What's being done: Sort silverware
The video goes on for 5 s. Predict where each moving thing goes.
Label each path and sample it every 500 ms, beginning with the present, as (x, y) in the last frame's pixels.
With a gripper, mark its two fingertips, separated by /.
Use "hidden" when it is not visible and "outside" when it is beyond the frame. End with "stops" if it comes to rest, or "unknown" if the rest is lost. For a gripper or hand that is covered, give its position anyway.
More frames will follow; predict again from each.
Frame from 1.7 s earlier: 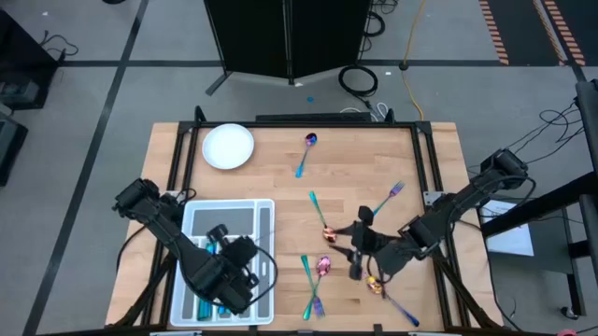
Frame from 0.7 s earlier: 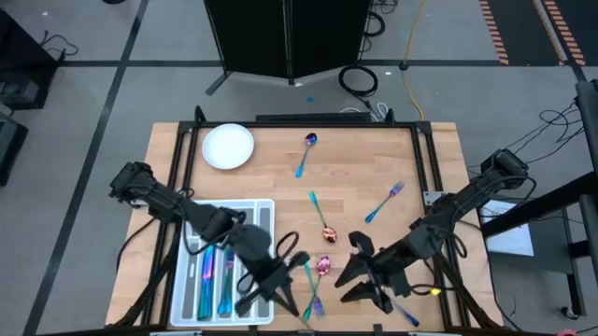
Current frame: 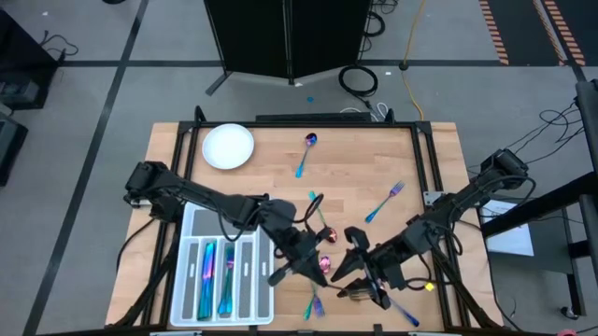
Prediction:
iridescent fork: (337, 288) (336, 283) (334, 278) (334, 264) (339, 234) (341, 215) (338, 213) (336, 209) (316, 199) (274, 216) (240, 248)
robot's left gripper: (325, 287)/(325, 287) (325, 284)/(325, 284) (327, 280)/(327, 281) (324, 245)/(319, 253) (323, 213)/(325, 223) (336, 210)/(340, 219) (337, 202)/(341, 209) (338, 205)/(338, 206) (321, 198)/(321, 198) (268, 229)/(268, 230) (234, 264)/(235, 264)
robot's right gripper: (338, 296)/(332, 283) (338, 296)/(336, 291) (337, 293)/(336, 292) (330, 271)/(330, 271) (340, 214)/(340, 214) (339, 210)/(339, 210) (337, 205)/(337, 205) (334, 210)/(337, 205) (347, 233)/(352, 220) (349, 243)/(353, 230) (350, 245)/(354, 232)

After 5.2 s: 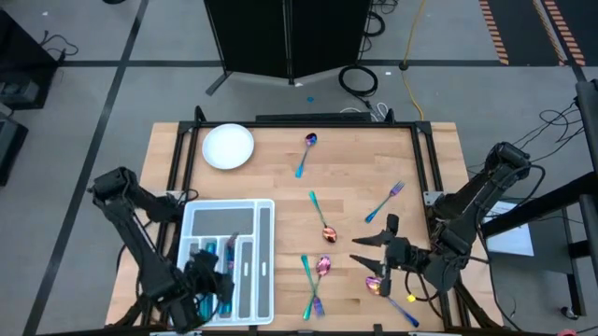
iridescent fork: (230, 260) (232, 272) (230, 271) (228, 270) (227, 270) (227, 273) stops
robot's left gripper: (231, 276)/(231, 277) (232, 291)/(233, 291) (232, 288)/(232, 288) (227, 281)/(227, 281) (229, 288)/(230, 288) (227, 290)/(228, 290) (224, 286)/(231, 289) (252, 277)/(256, 283) (304, 287)/(302, 298) (316, 281)/(312, 290) (318, 283)/(312, 290)
robot's right gripper: (349, 254)/(352, 241) (348, 260)/(350, 247) (349, 267)/(350, 253) (349, 266)/(350, 253) (349, 268)/(350, 255) (349, 268)/(350, 255) (349, 268)/(350, 255) (348, 269)/(349, 255) (347, 278)/(347, 264) (356, 285)/(355, 272) (359, 278)/(359, 265)

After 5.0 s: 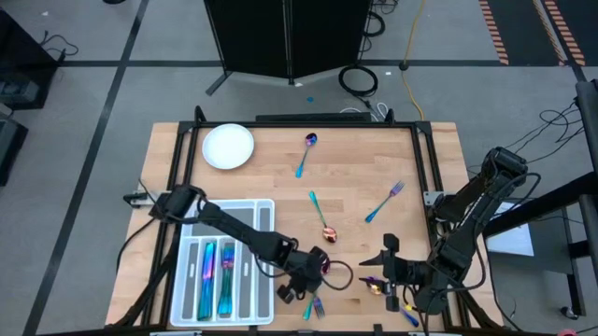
green-handled fork: (312, 287) (311, 287) (311, 288) (311, 288) (313, 284) (316, 275) (318, 267) (297, 259) (258, 249) (243, 256) (234, 267)
robot's left gripper: (318, 283)/(312, 290) (314, 278)/(308, 284) (312, 278)/(307, 284) (310, 280)/(307, 283) (311, 280)/(310, 281) (320, 281)/(319, 282) (322, 273)/(322, 273) (292, 258)/(292, 259) (247, 246)/(247, 246) (226, 262)/(226, 262) (217, 280)/(217, 280)
robot's right gripper: (359, 278)/(359, 265) (358, 277)/(359, 264) (356, 275)/(357, 262) (356, 275)/(357, 262) (356, 275)/(357, 262) (356, 275)/(357, 263) (356, 275)/(357, 263) (356, 275)/(357, 262) (354, 270)/(354, 257) (345, 267)/(345, 253) (338, 256)/(339, 242)

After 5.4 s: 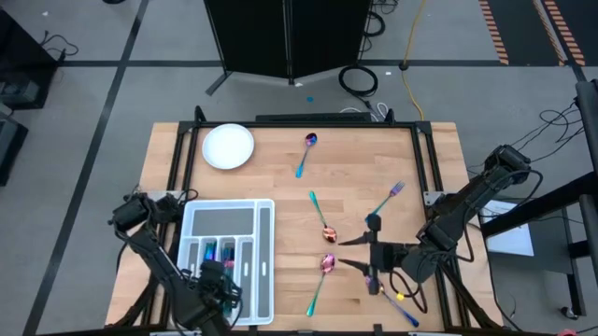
robot's left gripper: (216, 280)/(216, 280) (226, 286)/(227, 287) (225, 281)/(232, 286) (251, 271)/(256, 278) (314, 263)/(315, 272) (311, 237)/(312, 246) (271, 222)/(273, 231) (277, 234)/(277, 244) (275, 241)/(274, 251) stops
robot's right gripper: (338, 259)/(339, 246) (339, 262)/(339, 248) (339, 264)/(339, 250) (340, 263)/(340, 250) (356, 242)/(361, 233) (380, 215)/(389, 211) (377, 209)/(386, 205) (378, 191)/(388, 191) (380, 203)/(390, 204) (379, 203)/(388, 205) (380, 202)/(381, 202)

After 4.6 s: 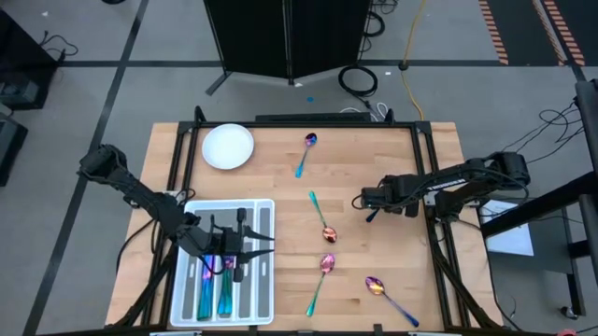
small blue-handled fork: (385, 202) (381, 200) (364, 184) (331, 185) (312, 198) (299, 206) (291, 209) (291, 215) (291, 215) (270, 230) (249, 246)
robot's left gripper: (275, 241)/(275, 251) (275, 241)/(275, 251) (275, 240)/(275, 250) (285, 210)/(288, 216) (292, 206)/(296, 210) (296, 207)/(300, 211) (296, 207)/(299, 211) (298, 210)/(298, 211) (297, 211)/(297, 211) (288, 227)/(288, 228) (261, 251)/(261, 251)
robot's right gripper: (380, 202)/(388, 204) (379, 202)/(380, 202) (364, 188)/(364, 188) (331, 192)/(331, 192) (312, 206)/(312, 206) (300, 213)/(300, 213) (292, 216)/(292, 216) (291, 218)/(292, 217) (302, 215)/(308, 208) (333, 228)/(339, 221) (339, 248)/(344, 240)

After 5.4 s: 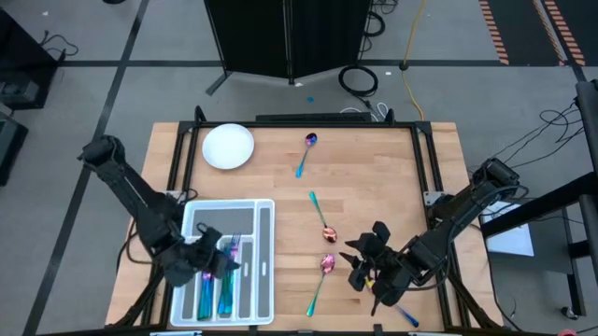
small blue-handled fork: (232, 259) (227, 268) (226, 272) stops
robot's left gripper: (240, 267)/(240, 267) (229, 275)/(229, 275) (228, 278)/(228, 278) (227, 279)/(228, 279) (223, 276)/(225, 276) (257, 258)/(258, 260) (285, 265)/(285, 268) (291, 270)/(290, 273) stops
robot's right gripper: (340, 252)/(345, 243) (339, 251)/(344, 243) (336, 251)/(341, 242) (336, 251)/(341, 242) (336, 251)/(341, 242) (336, 251)/(341, 242) (358, 295)/(361, 286) (389, 308)/(393, 300) (387, 305)/(391, 296) (390, 303)/(394, 294) (394, 309)/(398, 301)

